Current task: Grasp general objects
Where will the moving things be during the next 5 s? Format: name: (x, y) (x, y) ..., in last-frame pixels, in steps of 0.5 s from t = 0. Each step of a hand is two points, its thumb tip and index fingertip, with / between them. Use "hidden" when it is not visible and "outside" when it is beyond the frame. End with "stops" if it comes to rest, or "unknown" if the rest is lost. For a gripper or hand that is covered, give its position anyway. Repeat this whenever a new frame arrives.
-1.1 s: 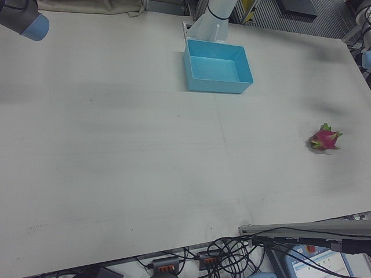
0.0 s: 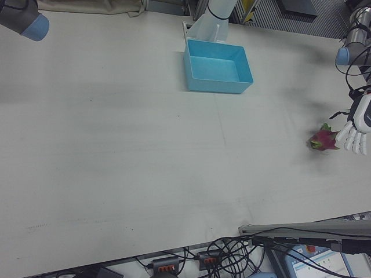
white five-fingered robot hand: (330, 118)/(337, 140) (322, 119)/(327, 143) (315, 121)/(320, 145) (317, 123)/(322, 148) (318, 125)/(323, 151) (318, 127)/(324, 153) (317, 128)/(325, 155) (317, 129)/(325, 156) (317, 129)/(326, 154) (317, 129)/(327, 152) (318, 129)/(328, 149)

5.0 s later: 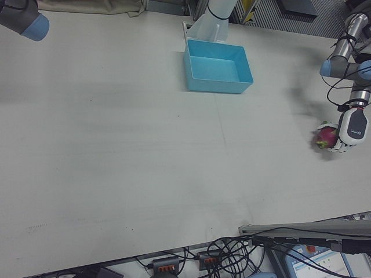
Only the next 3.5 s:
pink dragon fruit: (328, 137) (326, 133) (323, 127) (312, 112) (291, 81) (269, 52) (256, 46) (243, 40)
white five-fingered robot hand: (318, 129)/(328, 149) (316, 124)/(328, 145) (314, 117)/(324, 139) (306, 99)/(306, 125) (289, 67)/(280, 93) (272, 37)/(255, 63) (259, 32)/(243, 56) (246, 27)/(231, 49)

